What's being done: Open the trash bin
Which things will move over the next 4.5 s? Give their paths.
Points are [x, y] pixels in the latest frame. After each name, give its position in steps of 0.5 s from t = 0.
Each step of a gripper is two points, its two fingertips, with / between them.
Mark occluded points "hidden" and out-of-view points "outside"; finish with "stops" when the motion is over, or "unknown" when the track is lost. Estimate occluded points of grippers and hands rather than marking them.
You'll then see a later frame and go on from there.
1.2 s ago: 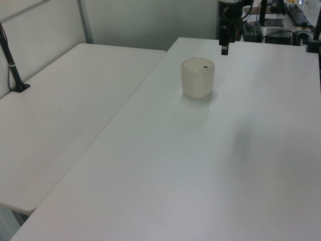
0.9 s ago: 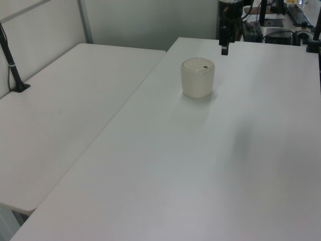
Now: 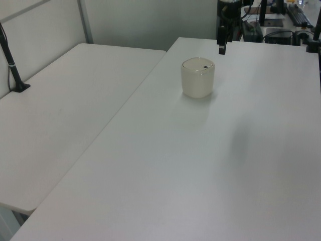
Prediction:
gripper: [229, 42]/[222, 54] [227, 47]/[224, 55] [224, 53]/[224, 54] [213, 52]/[213, 53] [206, 62]/[206, 62] [203, 67]/[202, 67] [203, 67]/[202, 68] [205, 63]/[204, 63] [224, 47]/[223, 48] [232, 49]/[230, 53]

